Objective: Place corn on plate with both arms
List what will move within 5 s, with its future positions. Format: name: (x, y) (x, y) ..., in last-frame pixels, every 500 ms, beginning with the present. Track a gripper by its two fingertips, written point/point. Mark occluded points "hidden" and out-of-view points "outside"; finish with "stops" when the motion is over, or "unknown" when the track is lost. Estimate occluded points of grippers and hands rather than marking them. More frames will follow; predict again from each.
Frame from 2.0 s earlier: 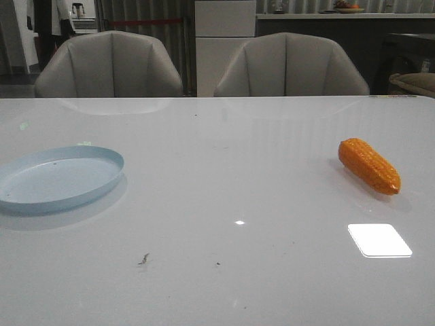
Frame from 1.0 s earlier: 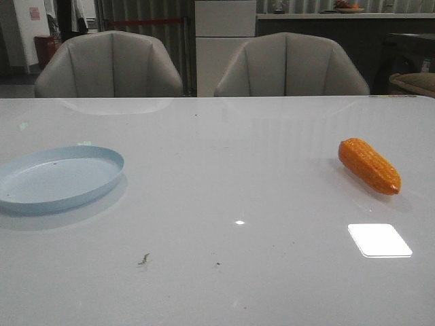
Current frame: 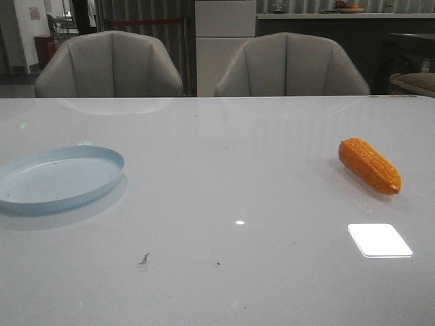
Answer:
light blue plate: (56, 179) (56, 179) (56, 179) (56, 179) (56, 179) (56, 179) (85, 146) (166, 114) (205, 117) (212, 147) (218, 173)
robot's left gripper: outside outside outside outside outside/(17, 174) (2, 186)/(15, 185) (30, 143)/(38, 141) (114, 107)/(121, 104) (165, 122)/(172, 119) (163, 176)/(173, 172) (156, 131)/(181, 123)

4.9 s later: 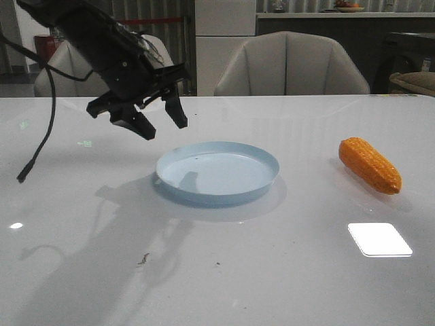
orange corn cob: (370, 166) (370, 166) (370, 166) (370, 166) (363, 152) (356, 138) (302, 110) (264, 124) (240, 152) (230, 165) (230, 165)
robot's left gripper: (161, 139)/(186, 130) (94, 36)/(121, 41) outside outside outside outside outside outside outside outside outside
robot's right gripper: outside outside (411, 66)/outside (353, 128)/(393, 128) (351, 161)/(386, 161) (348, 155)/(375, 155) (287, 93)/(311, 89) (211, 135)/(236, 128) (208, 159)/(234, 151) (209, 125)/(244, 117) outside

